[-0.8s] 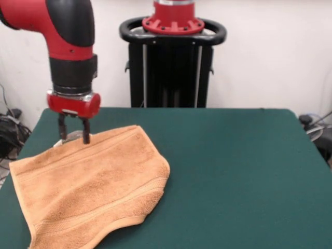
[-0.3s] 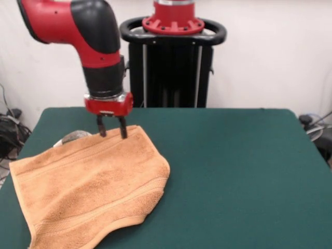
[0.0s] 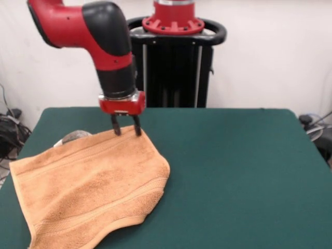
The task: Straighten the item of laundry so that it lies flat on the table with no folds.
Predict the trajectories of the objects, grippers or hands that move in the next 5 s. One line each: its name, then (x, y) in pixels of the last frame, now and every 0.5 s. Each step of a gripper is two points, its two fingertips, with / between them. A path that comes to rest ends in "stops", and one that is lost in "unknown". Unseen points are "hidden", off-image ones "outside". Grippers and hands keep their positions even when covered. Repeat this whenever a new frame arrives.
gripper: (141, 133)/(127, 133) (161, 143)/(147, 143) (160, 144)/(146, 143) (150, 143)/(149, 143) (147, 144)/(147, 144) (147, 139)/(147, 139) (161, 124)/(161, 124) (171, 121)/(171, 121) (171, 120)/(157, 117) (163, 119)/(149, 115) (142, 139)/(128, 135)

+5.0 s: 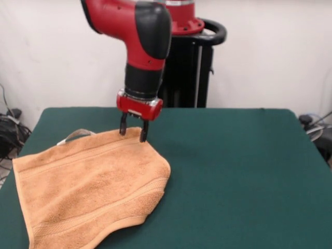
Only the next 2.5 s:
orange towel: (88, 186) (88, 186) (87, 186) (86, 182) (84, 178) (84, 178)
gripper: (142, 139)/(128, 135) (137, 146)/(124, 142) (133, 145)/(133, 145) (116, 134)/(116, 134) (113, 132)/(113, 132) (113, 132)/(113, 132)

